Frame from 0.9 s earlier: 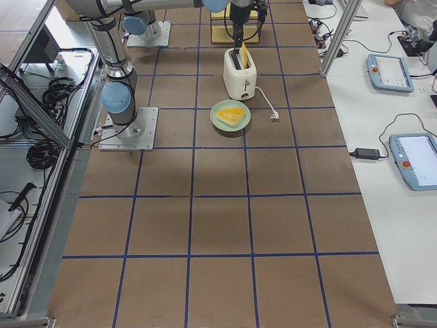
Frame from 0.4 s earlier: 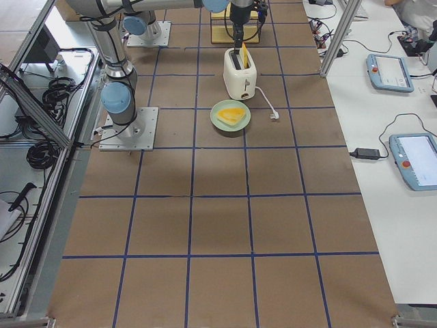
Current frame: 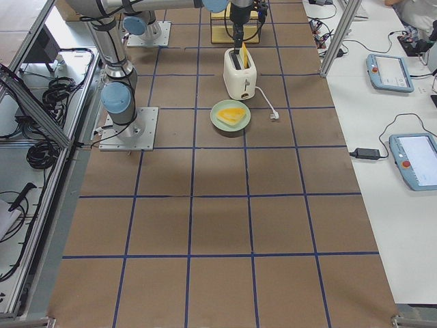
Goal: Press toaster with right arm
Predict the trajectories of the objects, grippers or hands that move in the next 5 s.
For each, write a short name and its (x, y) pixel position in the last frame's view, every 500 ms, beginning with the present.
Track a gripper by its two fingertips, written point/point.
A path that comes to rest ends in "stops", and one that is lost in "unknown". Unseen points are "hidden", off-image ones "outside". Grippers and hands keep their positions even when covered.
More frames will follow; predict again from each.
black robot gripper: (236, 54)/(236, 48) (245, 54)/(245, 48) (254, 58)/(251, 51) (262, 65)/(254, 58) (265, 71)/(257, 66) (262, 74)/(258, 73) (258, 78)/(255, 77) (254, 81)/(252, 80) (252, 83)/(250, 82) (251, 85)/(249, 85) (249, 87)/(248, 87)

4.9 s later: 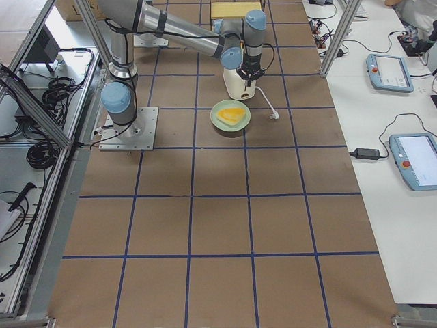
black robot gripper: (249, 86)/(248, 86) (249, 88)/(248, 88) (249, 91)/(247, 90) (249, 92)/(247, 91) (249, 94)/(247, 93) (252, 82)/(250, 82) (256, 70)/(254, 70) (253, 60)/(248, 57) (248, 57)/(244, 51) (243, 57)/(241, 49) (244, 56)/(242, 49)

